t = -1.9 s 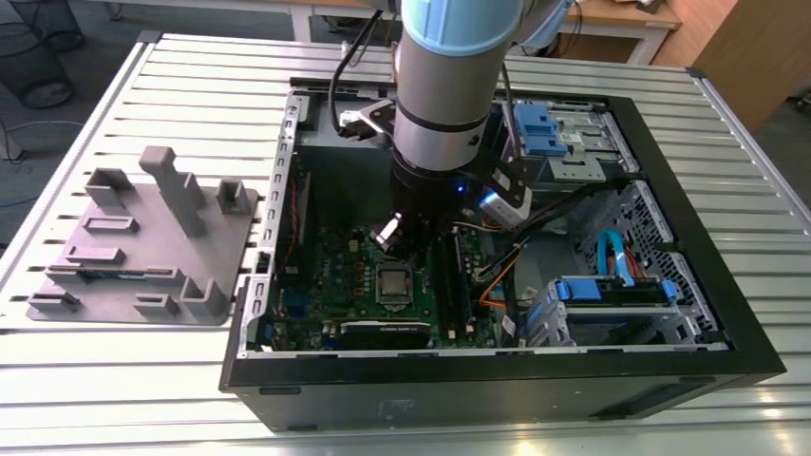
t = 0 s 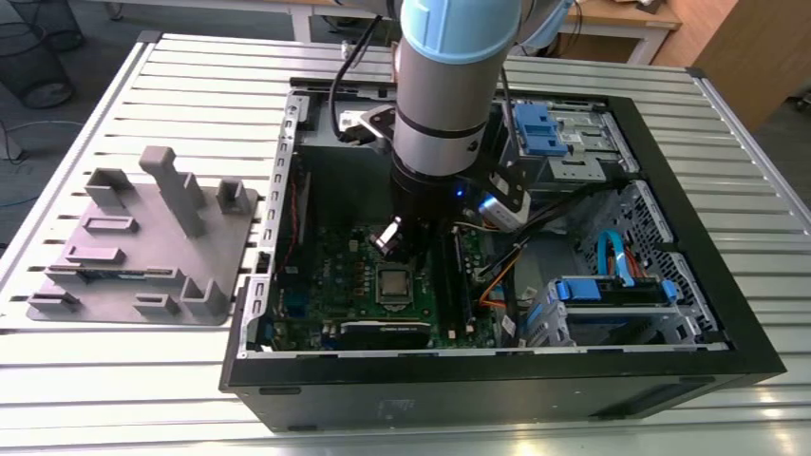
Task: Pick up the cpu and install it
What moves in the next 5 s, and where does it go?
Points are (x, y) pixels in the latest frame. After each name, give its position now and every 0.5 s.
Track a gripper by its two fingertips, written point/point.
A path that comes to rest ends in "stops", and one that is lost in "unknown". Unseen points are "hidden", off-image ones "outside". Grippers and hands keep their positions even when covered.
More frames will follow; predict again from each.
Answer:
gripper: (420, 272)/(419, 272) (420, 275)/(419, 275) (420, 277)/(419, 278) (420, 280)/(419, 280) (420, 282)/(420, 283) (420, 284)/(420, 285) (421, 287)/(421, 287) (423, 290)/(423, 290) stops

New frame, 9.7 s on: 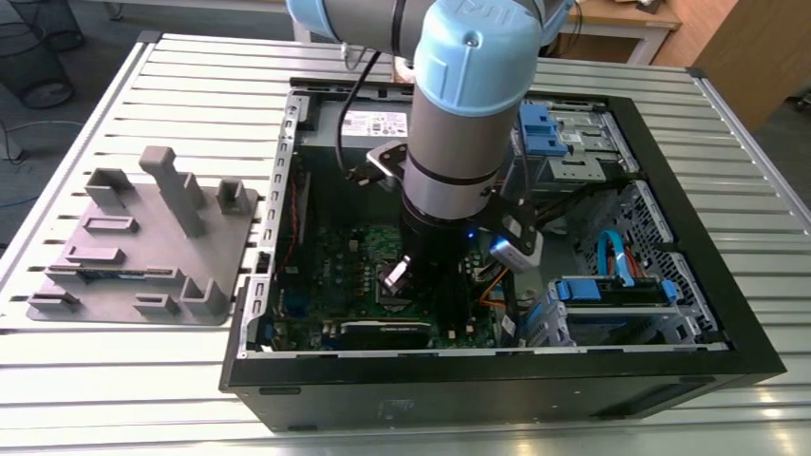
gripper: (429, 305)/(428, 306) (429, 304)/(429, 304) (428, 304)/(427, 304) (423, 301)/(423, 302) (422, 299)/(421, 299) (419, 298)/(419, 298) (418, 298)/(418, 298) (418, 299)/(418, 299) (418, 298)/(418, 299) (419, 294)/(419, 295) (419, 290)/(418, 290)

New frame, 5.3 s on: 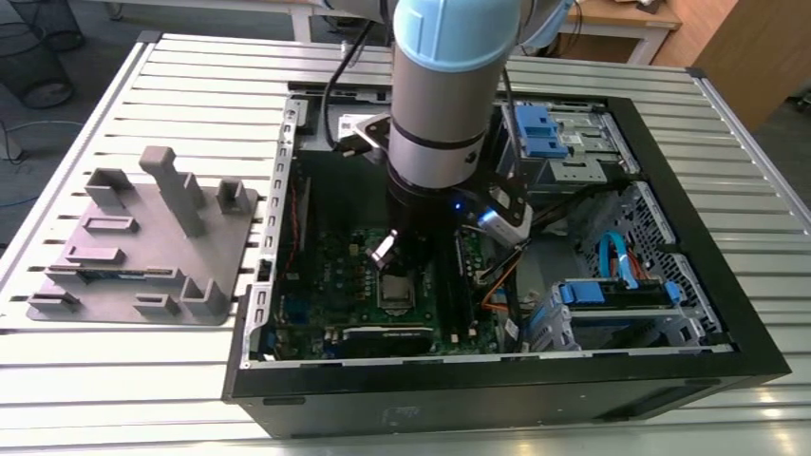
gripper: (419, 285)/(419, 286) (419, 278)/(419, 278) (421, 271)/(420, 271) (421, 268)/(421, 269) (423, 269)/(422, 269) (426, 271)/(426, 271) stops

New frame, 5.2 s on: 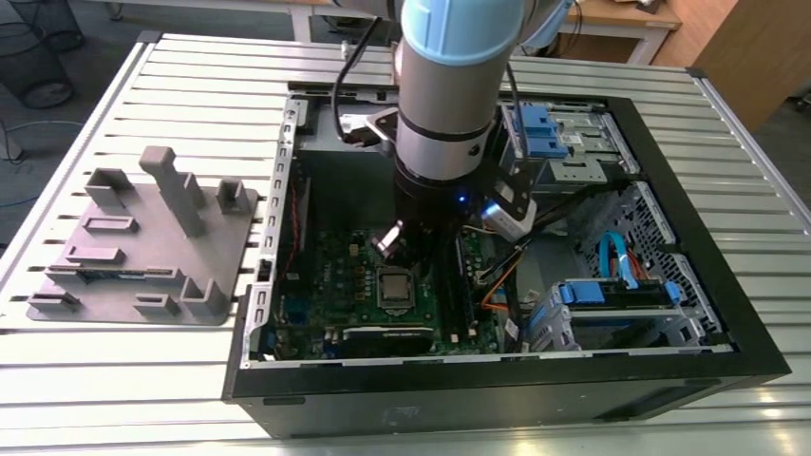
metal CPU socket lever: (417, 270) (417, 271) (417, 275) (417, 279) (417, 282) (417, 286) stops
gripper: (425, 278)/(425, 278) (424, 281)/(424, 281) (424, 285)/(424, 285) (425, 291)/(424, 291) (425, 295)/(425, 296) (425, 301)/(425, 301) (426, 304)/(425, 305) stops

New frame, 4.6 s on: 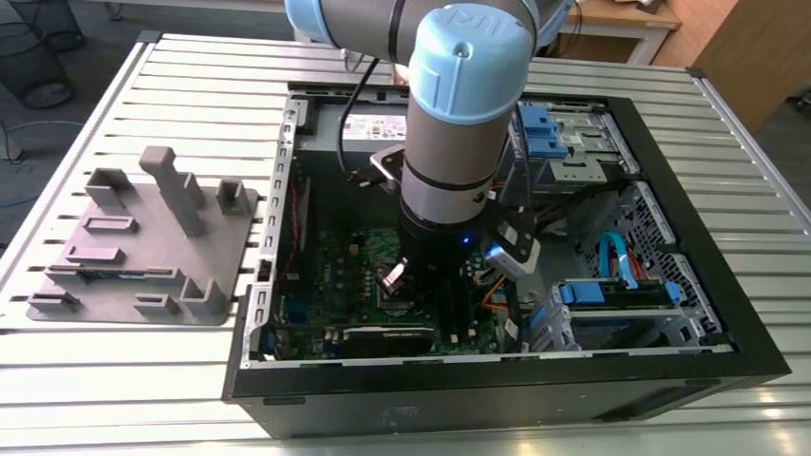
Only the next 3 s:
gripper: (429, 308)/(429, 308) (429, 305)/(429, 306) (431, 301)/(430, 301) (430, 299)/(430, 300) (416, 297)/(416, 297) (416, 292)/(415, 292) (418, 283)/(417, 283)

